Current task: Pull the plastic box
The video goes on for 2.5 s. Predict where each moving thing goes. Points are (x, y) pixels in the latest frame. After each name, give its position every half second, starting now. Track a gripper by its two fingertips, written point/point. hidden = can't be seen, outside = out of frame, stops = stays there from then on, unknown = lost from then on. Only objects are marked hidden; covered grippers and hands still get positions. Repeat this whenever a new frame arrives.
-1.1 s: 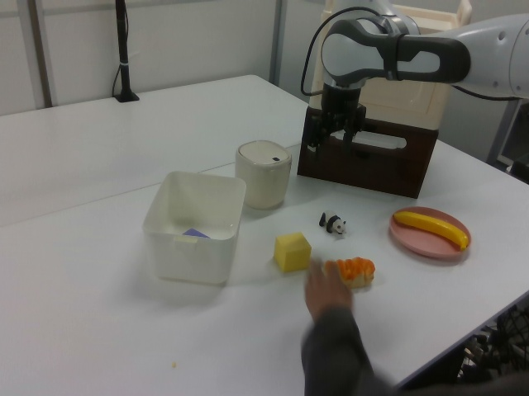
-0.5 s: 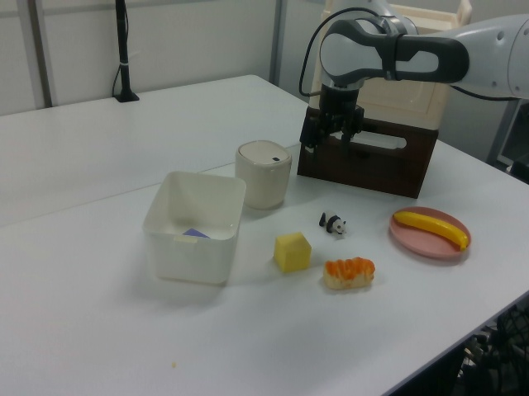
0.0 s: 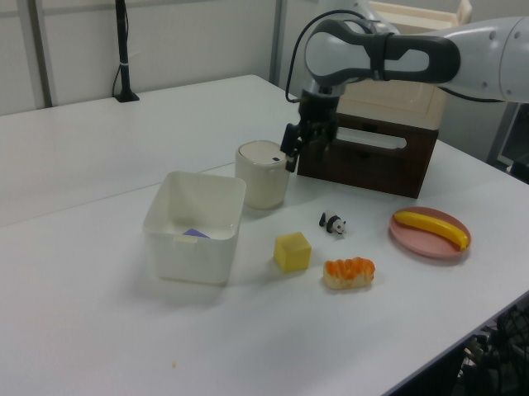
white plastic box: (195, 228) (195, 228) (195, 228) (199, 228) (214, 230) (221, 231)
purple block: (195, 242) (195, 242) (195, 242) (199, 242) (214, 243) (221, 244)
gripper: (318, 161)/(291, 170) (256, 178)/(240, 194) (234, 189)/(221, 209) (237, 203)/(226, 224) (259, 202)/(255, 222) (273, 186)/(266, 205)

